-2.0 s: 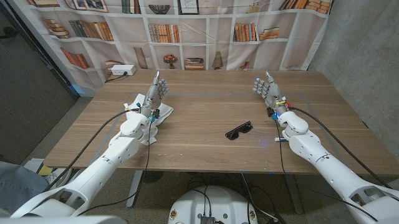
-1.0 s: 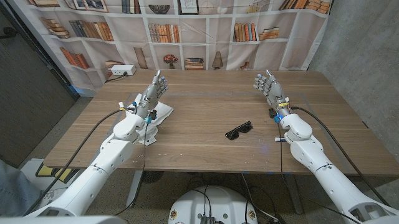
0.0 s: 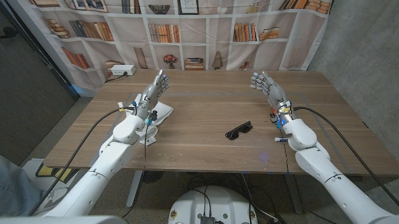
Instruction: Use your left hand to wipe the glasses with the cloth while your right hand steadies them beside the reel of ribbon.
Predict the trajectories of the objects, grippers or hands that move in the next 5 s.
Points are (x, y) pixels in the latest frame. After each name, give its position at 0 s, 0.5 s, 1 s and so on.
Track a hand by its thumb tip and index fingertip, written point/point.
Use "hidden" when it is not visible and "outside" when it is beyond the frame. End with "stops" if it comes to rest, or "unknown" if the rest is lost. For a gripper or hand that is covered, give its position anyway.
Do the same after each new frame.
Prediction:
left robot hand: (162, 70)/(165, 75) (158, 72)/(161, 77) (155, 70)/(158, 76) (161, 71)/(165, 77) (161, 70)/(164, 76) (157, 69)/(161, 75) (152, 71)/(158, 76) (150, 72)/(157, 77) (148, 72)/(155, 77) stops
right robot hand: (263, 72)/(255, 74) (259, 79)/(255, 75) (258, 81)/(255, 74) (256, 88)/(257, 75) (253, 95)/(256, 78) (248, 101)/(250, 83) (245, 105)/(247, 86) (241, 109)/(242, 91) (237, 111)/(237, 94) (237, 114)/(235, 99) (237, 117)/(234, 104)

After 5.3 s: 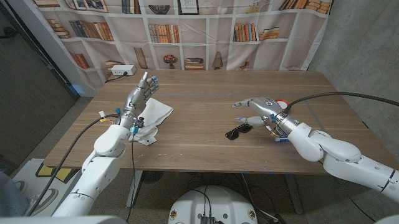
black sunglasses: (239, 130) (239, 130) (239, 130) (239, 130) (239, 130) (239, 130) (239, 129) (241, 132) (241, 125) (241, 119) (239, 113)
right robot hand: (236, 119)/(233, 106) (238, 122)/(234, 110) (240, 125)/(235, 114) (242, 128)/(236, 118) (243, 130)/(237, 121) (243, 131)/(238, 124) (244, 131)/(240, 124) (246, 129)/(243, 126) (246, 124)/(243, 119) (246, 118)/(244, 113) (244, 113)/(242, 108)

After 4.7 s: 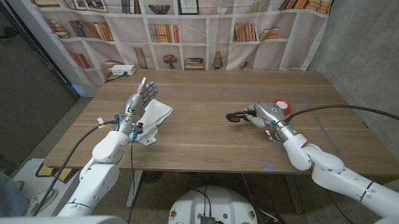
black sunglasses: (241, 116) (239, 110) (237, 104) (236, 100) (239, 97) (241, 95) (240, 95) (239, 96) (236, 96) stops
left robot hand: (145, 78)/(153, 82) (145, 77)/(152, 82) (145, 77)/(152, 82) (147, 77)/(152, 81) (152, 79)/(153, 80) (157, 82)/(153, 79) (157, 92)/(147, 85) (154, 102)/(141, 92) (152, 111)/(138, 99) (147, 113)/(133, 99) (144, 115)/(132, 99)
right robot hand: (246, 116)/(244, 110) (244, 111)/(241, 107) (242, 107)/(239, 103) (241, 104)/(238, 100) (242, 101)/(239, 98) (243, 98)/(241, 96) (243, 99)/(240, 97) (242, 101)/(239, 98) (240, 101)/(237, 98) (238, 100)/(235, 97) (237, 100)/(233, 97)

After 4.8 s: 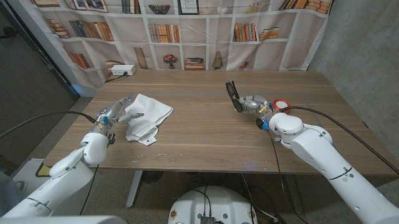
white cloth: (147, 118) (147, 118) (147, 118) (148, 117) (149, 116) (149, 115) (153, 111) (161, 100) (172, 94) (187, 93) (203, 93)
left robot hand: (144, 114)/(131, 98) (143, 117)/(134, 100) (143, 121)/(137, 105) (144, 122)/(140, 108) (145, 119)/(144, 109) (147, 117)/(147, 109) (151, 111)/(151, 105) (159, 98)/(156, 92) (169, 92)/(165, 85) (183, 91)/(178, 84) (199, 89)/(195, 83)

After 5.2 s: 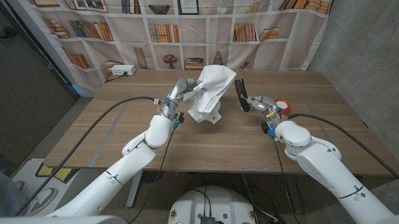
black sunglasses: (242, 95) (246, 93) (247, 92) (248, 90) (249, 89) (253, 89) (253, 91) (254, 91) (253, 93) stops
white cloth: (211, 92) (219, 93) (225, 92) (232, 91) (239, 88) (244, 84) (244, 89) (243, 89) (244, 86) (241, 90) (239, 98)
left robot hand: (206, 89)/(202, 82) (215, 88)/(211, 82) (224, 88)/(219, 80) (232, 87)/(227, 79) (241, 86)/(236, 78) (246, 82)/(242, 74) (246, 87)/(242, 79) (247, 88)/(244, 80) (251, 85)/(247, 76) (248, 90)/(246, 80) (246, 98)/(242, 89)
right robot hand: (245, 100)/(242, 96) (249, 97)/(246, 94) (249, 96)/(246, 93) (250, 96)/(247, 92) (251, 95)/(247, 91) (251, 97)/(250, 93) (251, 98)/(250, 94) (251, 99)/(251, 95) (251, 101)/(251, 96) stops

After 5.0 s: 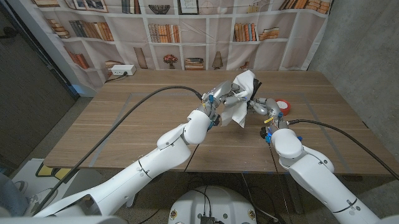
black sunglasses: (252, 95) (255, 96) (258, 98) (258, 98) (258, 99) (258, 100) (259, 100) (260, 99) (259, 99) stops
white cloth: (239, 98) (244, 96) (249, 93) (247, 97) (249, 94) (251, 93) (251, 97) (248, 101) (249, 99) (254, 92) (252, 95)
left robot hand: (246, 98)/(242, 89) (250, 95)/(246, 85) (255, 92)/(250, 82) (253, 97)/(249, 88) (255, 94)/(251, 84) (256, 93)/(252, 82) (256, 97)/(253, 87) (252, 101)/(249, 91) (254, 98)/(250, 88) (259, 90)/(255, 81) (257, 93)/(253, 83)
right robot hand: (250, 102)/(250, 98) (252, 103)/(253, 100) (255, 104)/(255, 101) (254, 104)/(256, 101) (255, 106)/(256, 102) (255, 108)/(256, 103) (256, 107)/(257, 104) (257, 106)/(258, 103) (256, 107)/(257, 103) stops

